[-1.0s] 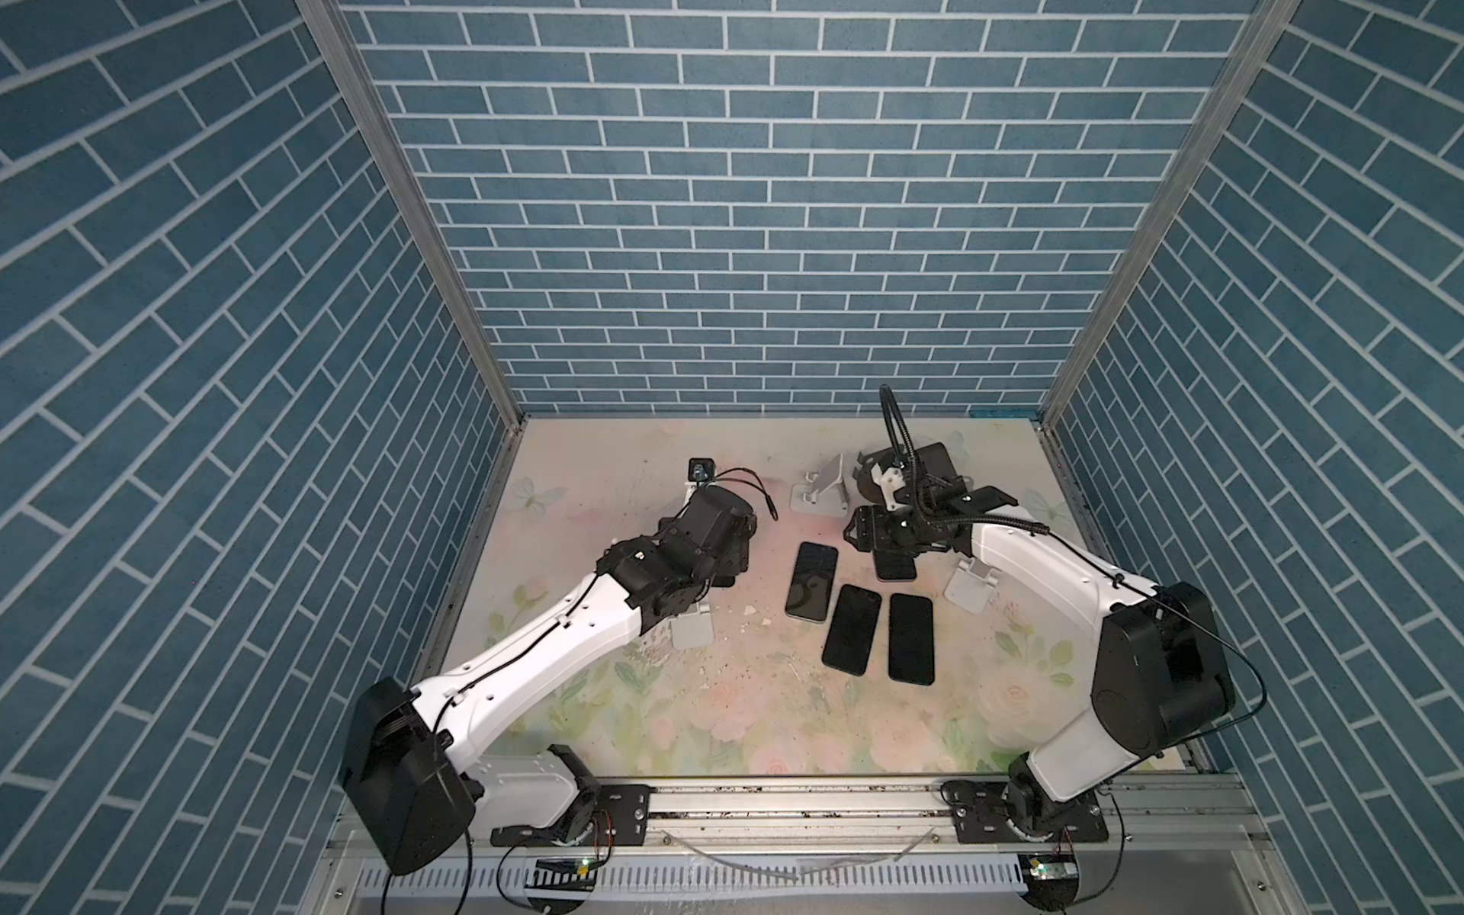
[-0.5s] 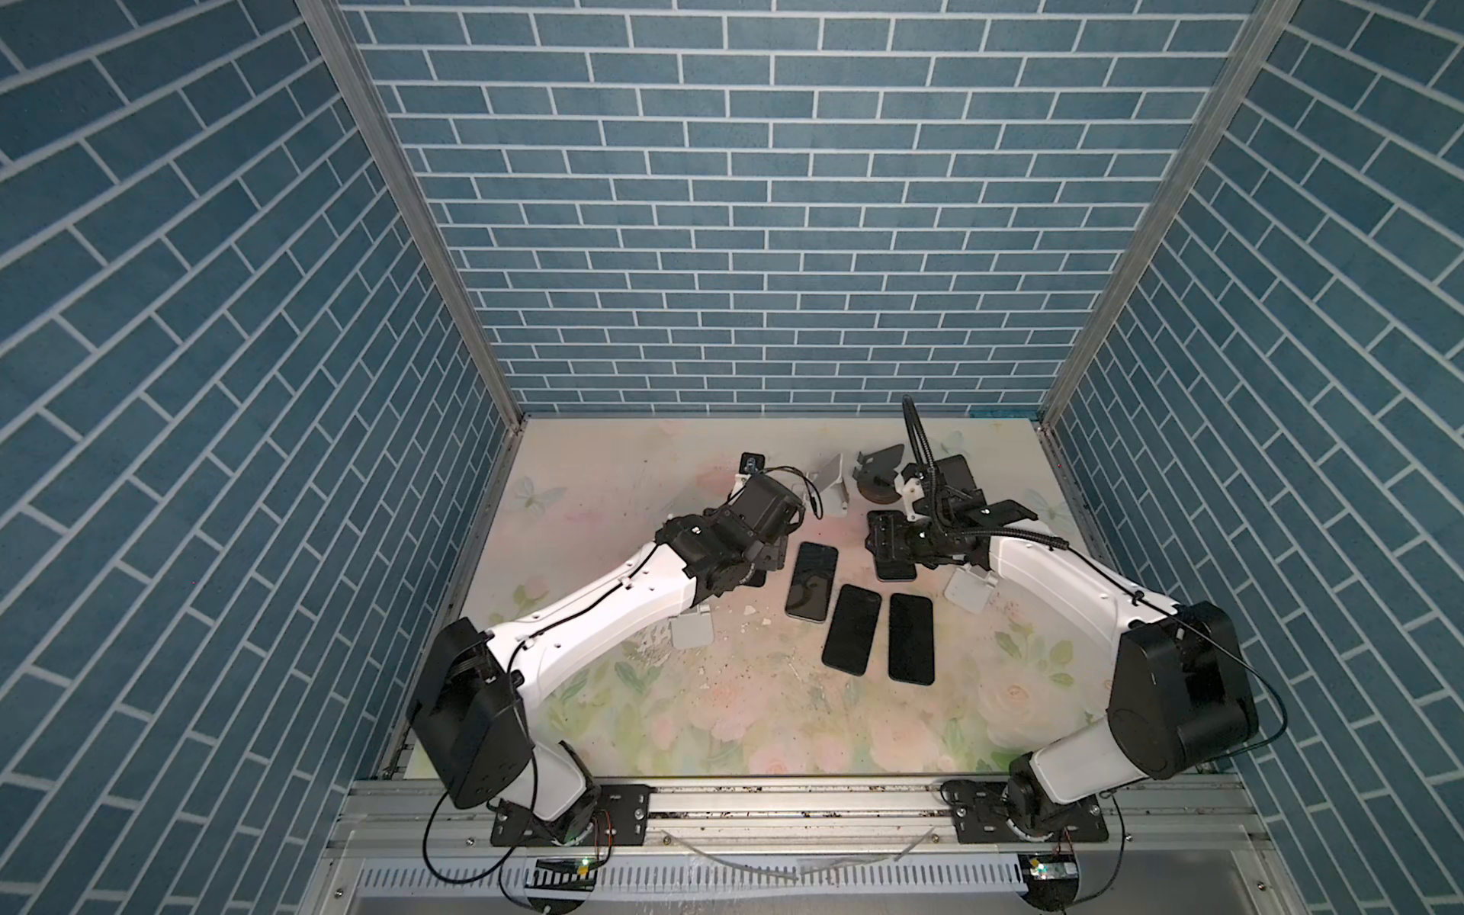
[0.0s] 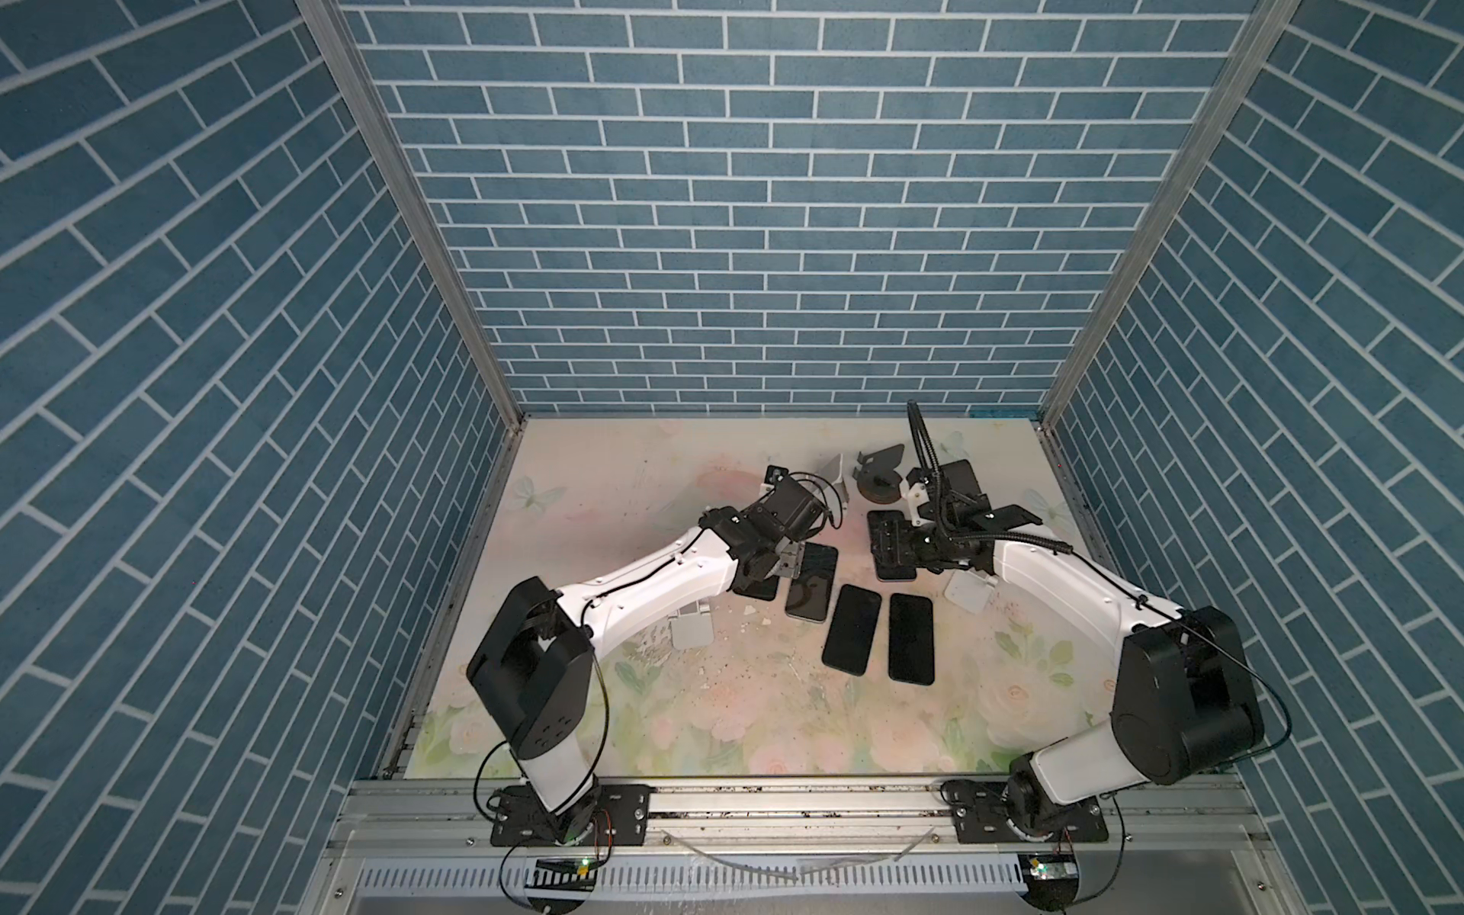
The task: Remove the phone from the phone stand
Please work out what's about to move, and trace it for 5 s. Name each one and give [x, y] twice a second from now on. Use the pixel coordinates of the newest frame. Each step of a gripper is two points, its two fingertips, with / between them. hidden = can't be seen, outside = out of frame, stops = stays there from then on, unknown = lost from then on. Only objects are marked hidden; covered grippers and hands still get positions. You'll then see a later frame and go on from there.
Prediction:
robot's left gripper: [744, 539]/[787, 548] [750, 554]/[791, 564] [745, 564]/[785, 574] [743, 567]/[783, 575] [743, 575]/[782, 582] [743, 575]/[782, 582] [740, 574]/[779, 581] [730, 573]/[776, 582] [723, 555]/[777, 565] [701, 520]/[761, 531] [625, 525]/[690, 528]
robot's right gripper: [873, 548]/[911, 551] [874, 547]/[911, 550] [874, 547]/[911, 549] [874, 546]/[911, 549] [873, 546]/[909, 549] [871, 547]/[907, 550] [871, 547]/[907, 550] [870, 540]/[906, 543] [875, 535]/[911, 538] [895, 525]/[935, 528] [999, 494]/[1047, 509]

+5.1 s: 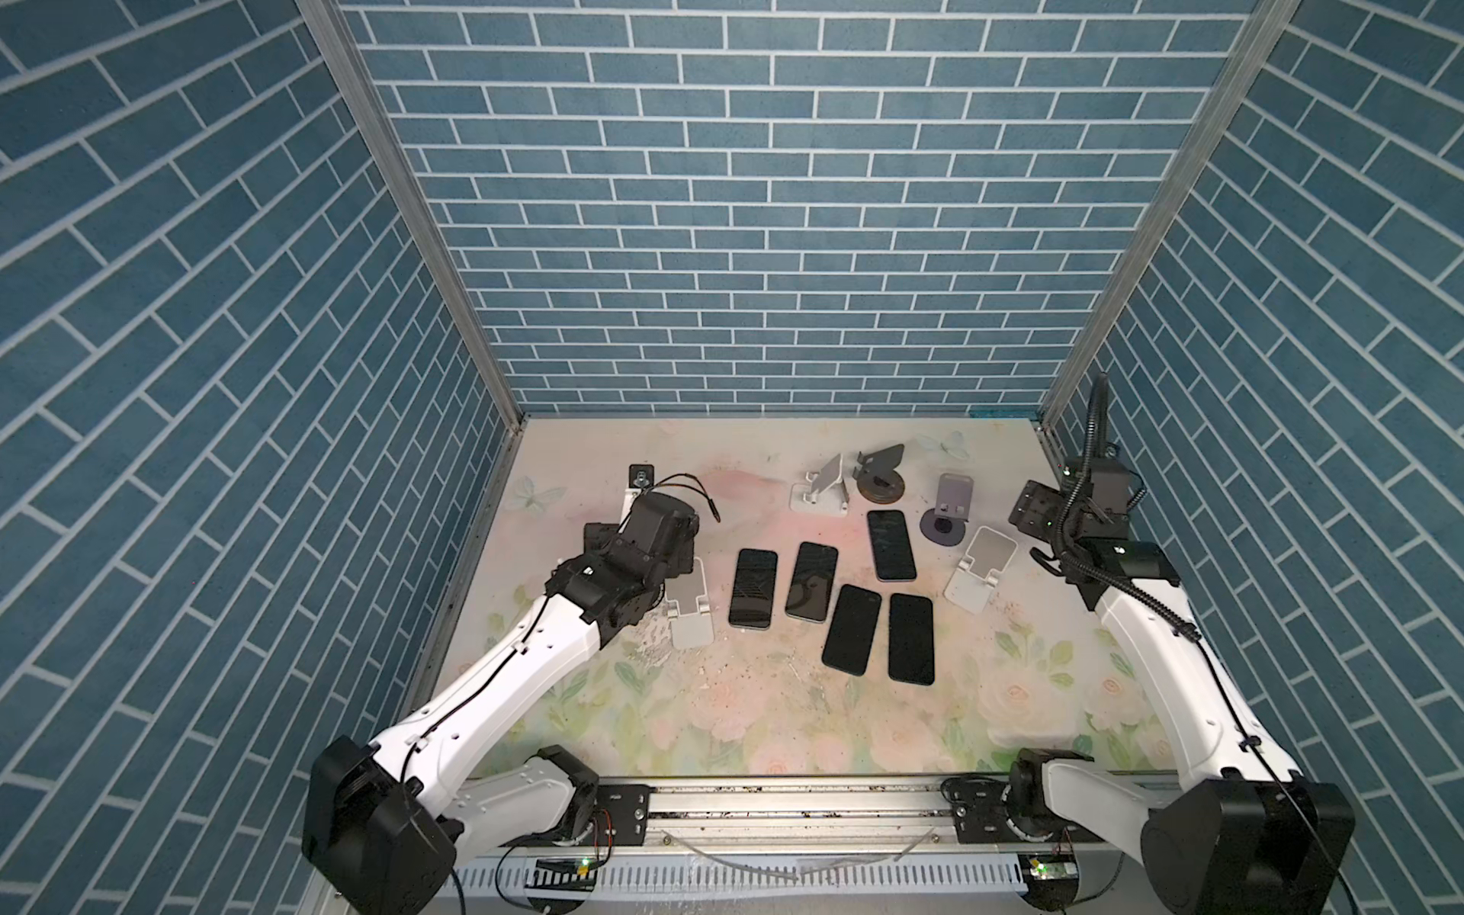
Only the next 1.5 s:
robot's left gripper: [608, 531]/[673, 531] [539, 557]/[603, 544] [539, 557]/[600, 547] [559, 543]/[616, 539]
robot's right gripper: [1027, 497]/[1076, 516] [1033, 544]/[1089, 571] [1007, 538]/[1062, 559] [979, 539]/[1033, 550]

